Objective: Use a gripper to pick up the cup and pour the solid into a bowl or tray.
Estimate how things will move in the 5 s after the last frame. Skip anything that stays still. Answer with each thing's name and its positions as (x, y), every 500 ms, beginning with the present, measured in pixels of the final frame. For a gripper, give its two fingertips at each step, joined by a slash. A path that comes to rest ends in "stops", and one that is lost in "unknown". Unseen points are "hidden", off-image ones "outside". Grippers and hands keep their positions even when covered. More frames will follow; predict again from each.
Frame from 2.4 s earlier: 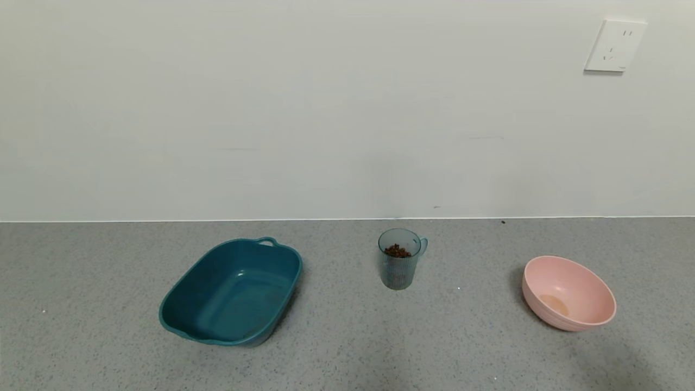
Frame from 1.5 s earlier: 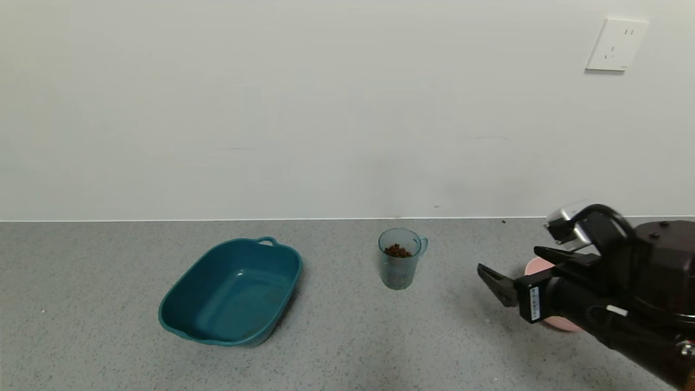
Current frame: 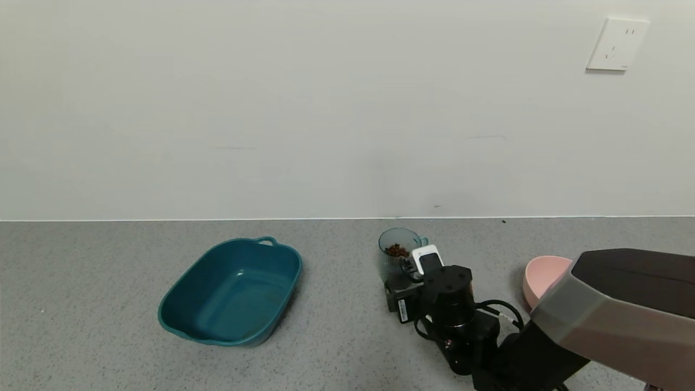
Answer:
translucent blue cup: (399, 258) (398, 258) (397, 257) (396, 257) (395, 257) (394, 257) (397, 250) (403, 233) (455, 222) (518, 214) (580, 207)
brown beans: (397, 262) (397, 262) (396, 261) hidden hidden hidden hidden (403, 235) (453, 229) (517, 222) (578, 217)
robot's right gripper: (389, 283)/(432, 271) (377, 272)/(420, 263) (374, 264)/(416, 257) (373, 259)/(416, 253) (376, 257)/(411, 252) (377, 258)/(410, 253) (378, 253)/(412, 248) (384, 237)/(419, 230) (424, 203)/(463, 193) (497, 202)/(536, 187) (559, 217)/(599, 198)

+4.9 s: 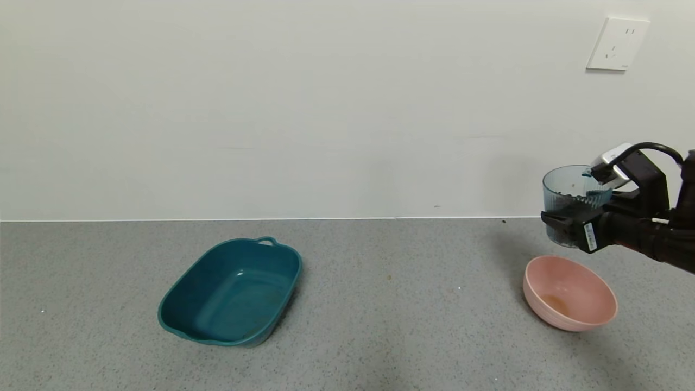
translucent blue cup: (573, 206) (620, 215) (632, 222) (637, 229) (635, 240) (631, 244) (628, 249) (627, 250) stops
brown beans: (571, 216) (619, 222) (634, 230) (640, 238) (638, 247) (634, 250) (630, 254) (624, 257) (617, 261) (610, 266) (604, 272)
robot's right gripper: (550, 215)/(590, 196) (604, 227)/(645, 204) (621, 240)/(656, 209) (631, 254)/(659, 219) (631, 265)/(652, 227) (632, 270)/(645, 230) (634, 269)/(640, 229) (637, 269)/(637, 229) stops

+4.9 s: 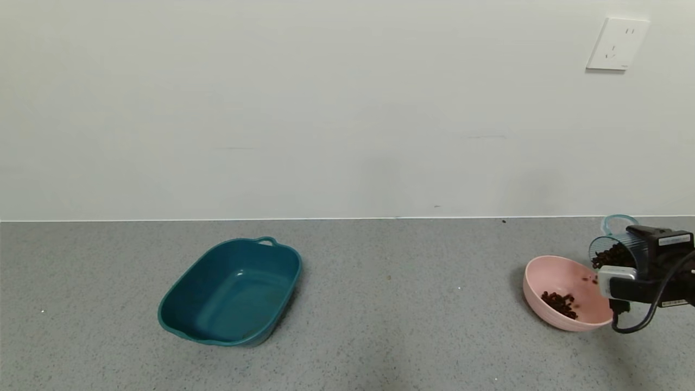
translucent blue cup: (623, 253) (624, 253) (624, 253) (623, 252) (623, 254) (624, 259) (627, 254) (631, 232) (605, 216) (531, 211) (466, 215)
brown beans: (605, 270) (600, 275) (593, 279) (587, 284) (579, 290) (567, 298) (559, 303) (559, 303) (559, 303) (559, 303) hidden
robot's right gripper: (635, 271)/(632, 232) (638, 271)/(633, 232) (643, 269)/(638, 230) (637, 270)/(631, 231) (636, 272)/(632, 232) (630, 281)/(642, 242) (626, 282)/(654, 247) (624, 251)/(671, 232) (576, 216)/(624, 208) (502, 206)/(546, 206) (437, 213)/(478, 215)

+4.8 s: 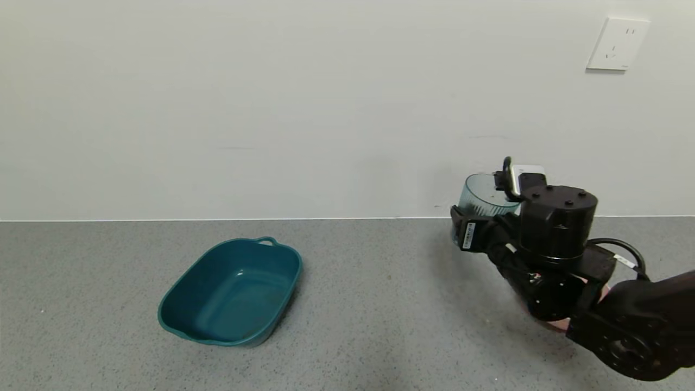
translucent blue cup: (485, 211) (438, 223) (415, 243) (406, 250) (400, 256) stops
robot's right gripper: (457, 210)/(499, 212) (416, 221)/(455, 222) (396, 241)/(431, 239) (385, 251)/(419, 249) (381, 254)/(417, 250) (377, 255)/(418, 251) (376, 263)/(418, 256) (383, 278)/(427, 266) (405, 286)/(453, 270) (470, 309)/(525, 284) (624, 368)/(687, 330)

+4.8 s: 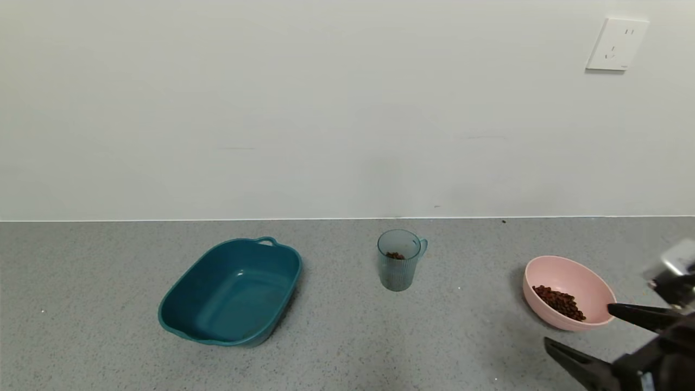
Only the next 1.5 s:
robot's right gripper: (551, 341)/(611, 307) outside outside outside

